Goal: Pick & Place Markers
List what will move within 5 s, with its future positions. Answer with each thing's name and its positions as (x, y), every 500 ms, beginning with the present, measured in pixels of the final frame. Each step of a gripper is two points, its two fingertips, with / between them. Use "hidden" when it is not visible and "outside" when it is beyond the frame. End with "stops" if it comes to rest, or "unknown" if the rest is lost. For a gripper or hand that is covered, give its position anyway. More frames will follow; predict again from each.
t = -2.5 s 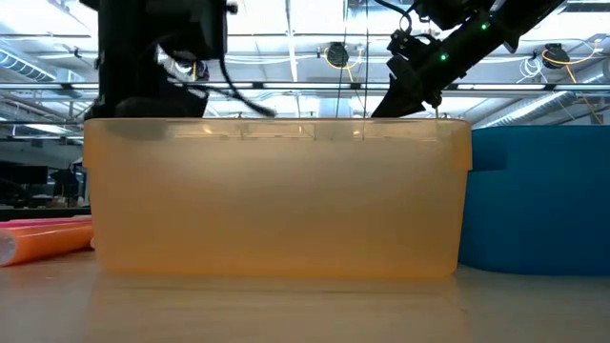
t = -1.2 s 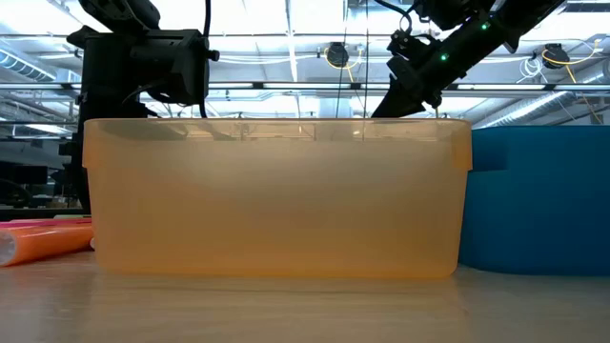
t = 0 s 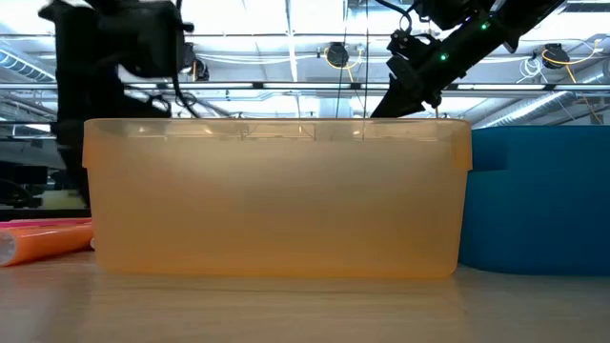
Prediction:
yellow-green marker: (84, 200) (175, 146) (245, 72) (275, 48) (290, 43) (316, 42) (326, 44) (325, 46) (333, 54) (351, 75) (370, 96)
robot's left gripper: (86, 196)/(86, 199) (178, 132)/(179, 133) (264, 71)/(262, 68) (276, 52)/(274, 49) (292, 59)/(290, 55) (318, 56)/(317, 53) (326, 55)/(324, 52) (325, 58)/(323, 54) (326, 70)/(325, 61) (309, 64)/(310, 49) (274, 70)/(277, 59)
robot's right gripper: (371, 128)/(375, 129) (370, 128)/(375, 128) (359, 119)/(364, 121) (315, 93)/(320, 95) (304, 54)/(309, 66) (303, 40)/(306, 55) (303, 50)/(305, 62) (303, 51)/(304, 53) (304, 53)/(304, 55) (311, 74)/(312, 75) (350, 100)/(351, 100)

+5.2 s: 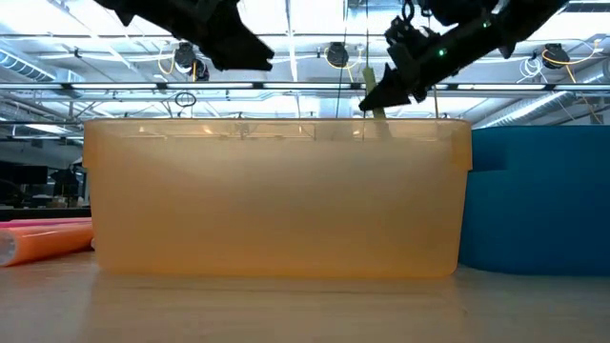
yellow-green marker: (377, 104) (390, 133) (390, 133) hidden hidden hidden hidden hidden hidden hidden hidden
robot's left gripper: (270, 69)/(271, 58) (250, 76)/(254, 68) (246, 78)/(250, 69) (246, 79)/(250, 70) (246, 80)/(249, 71) (209, 125)/(210, 111) (106, 155)/(103, 133) (62, 219)/(68, 218) (74, 213)/(90, 210) (74, 225)/(91, 230) (53, 228)/(76, 235)
robot's right gripper: (359, 119)/(361, 119) (373, 144)/(375, 144) (373, 143)/(375, 144) (370, 141)/(376, 143) (367, 137)/(374, 139) (367, 137)/(374, 139) (366, 136)/(373, 138) (361, 124)/(368, 127) (359, 119)/(366, 121) stops

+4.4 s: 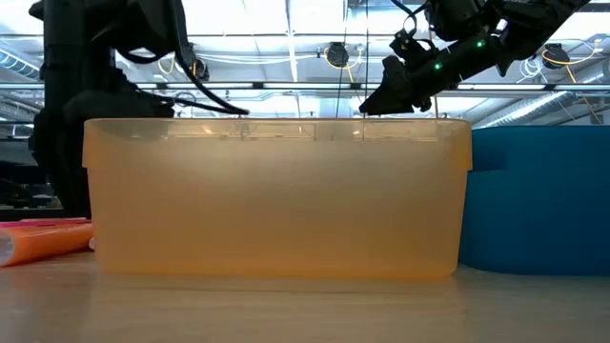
orange marker: hidden hidden hidden (59, 220) (97, 200) (199, 92) (259, 25) (278, 15) (294, 17) (316, 21) (321, 24)
robot's left gripper: (76, 219)/(93, 220) (59, 227)/(80, 235) (47, 228)/(72, 236) (67, 230)/(71, 232) (118, 202)/(119, 206) (213, 72)/(216, 74) (272, 26)/(271, 23) (289, 12)/(287, 8) (289, 18)/(287, 14) (321, 25)/(319, 21) (324, 28)/(322, 24)
robot's right gripper: (359, 119)/(366, 121) (359, 119)/(366, 121) (359, 119)/(366, 121) (359, 119)/(366, 121) (358, 118)/(365, 121) (356, 117)/(363, 120) (339, 89)/(343, 96) (306, 75)/(309, 81) (291, 46)/(294, 60) (290, 45)/(294, 58) (291, 53)/(294, 64)

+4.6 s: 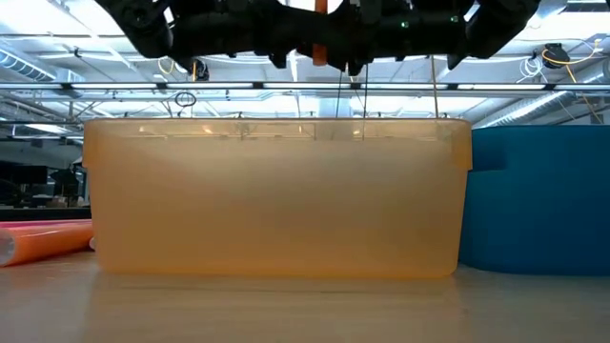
orange marker: (320, 22) (321, 24) (321, 27) (321, 30) (332, 46) (375, 74) (388, 99) (387, 101) (386, 111) hidden hidden
robot's left gripper: (324, 22)/(322, 18) (324, 29)/(322, 25) (324, 27)/(322, 23) (325, 34)/(323, 25) (276, 37)/(277, 18) (229, 47)/(229, 32) (229, 46)/(229, 31) (229, 46)/(229, 31) (229, 46)/(229, 31) (229, 46)/(229, 31) (179, 84)/(149, 48)
robot's right gripper: (291, 50)/(294, 63) (291, 53)/(294, 65) (292, 58)/(294, 65) (292, 63)/(293, 64) (304, 81)/(304, 81) (362, 112)/(362, 113) (370, 137)/(372, 138) (371, 136)/(373, 137) (371, 137)/(374, 139) stops

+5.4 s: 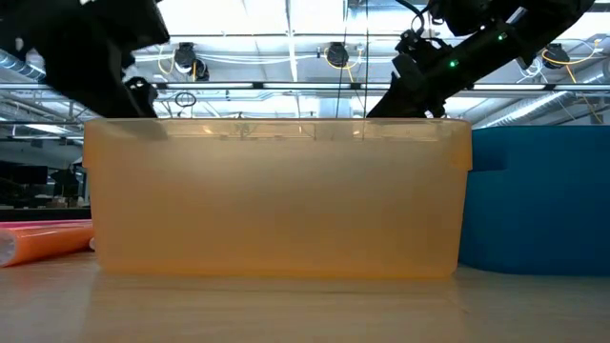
purple marker: hidden hidden hidden hidden (98, 229) (99, 229) (99, 228) (92, 221) (163, 133) (241, 72) (280, 55)
glossy orange marker: (46, 242) (46, 242) (46, 242) (26, 234) (10, 231) (10, 232) (8, 231) (1, 231) hidden hidden hidden
pink marker: (43, 226) (43, 226) (43, 226) (30, 224) (21, 223) (21, 223) (18, 223) (3, 225) hidden hidden hidden
white marker: (111, 240) (111, 240) (111, 240) (60, 237) (33, 235) (37, 234) (34, 234) (18, 233) (6, 233) stops
robot's left gripper: (171, 149)/(150, 140) (183, 201)/(156, 212) (176, 202)/(136, 210) (172, 229)/(132, 240) (163, 182)/(145, 179) (131, 230)/(135, 227) (111, 245)/(115, 248) (112, 238)/(112, 238) (186, 133)/(186, 132) (268, 28)/(266, 24) (286, 57)/(284, 54)
robot's right gripper: (366, 129)/(375, 133) (366, 129)/(375, 133) (366, 129)/(375, 133) (365, 128)/(374, 132) (364, 126)/(373, 131) (363, 123)/(372, 128) (363, 124)/(372, 128) (363, 124)/(372, 128) (361, 121)/(370, 126) (333, 106)/(339, 113) (313, 51)/(315, 60)

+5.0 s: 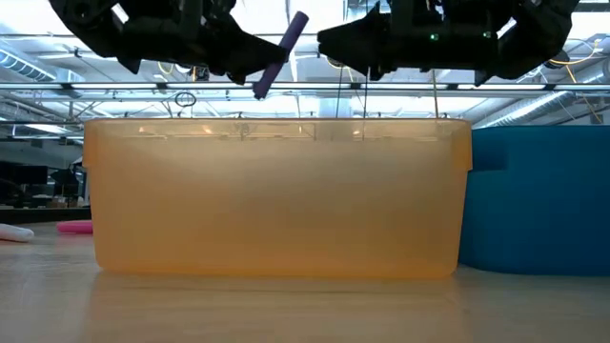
purple marker: (280, 55) (284, 58) (287, 61) (298, 67) (327, 83) (356, 99) (388, 124) (388, 124) hidden hidden hidden
robot's left gripper: (286, 57)/(284, 54) (294, 59)/(292, 55) (293, 61)/(291, 58) (293, 63)/(291, 59) (292, 74)/(290, 66) (265, 69)/(269, 61) (207, 64)/(213, 58) (208, 67)/(214, 61) (208, 67)/(214, 61) (197, 90)/(196, 78) (10, 198)/(5, 185)
robot's right gripper: (313, 51)/(315, 60) (289, 48)/(291, 59) (272, 49)/(275, 58) (274, 61)/(277, 66) (278, 67)/(278, 68) (333, 104)/(335, 104) (372, 124)/(374, 124) (371, 125)/(375, 125) (365, 119)/(374, 120) stops

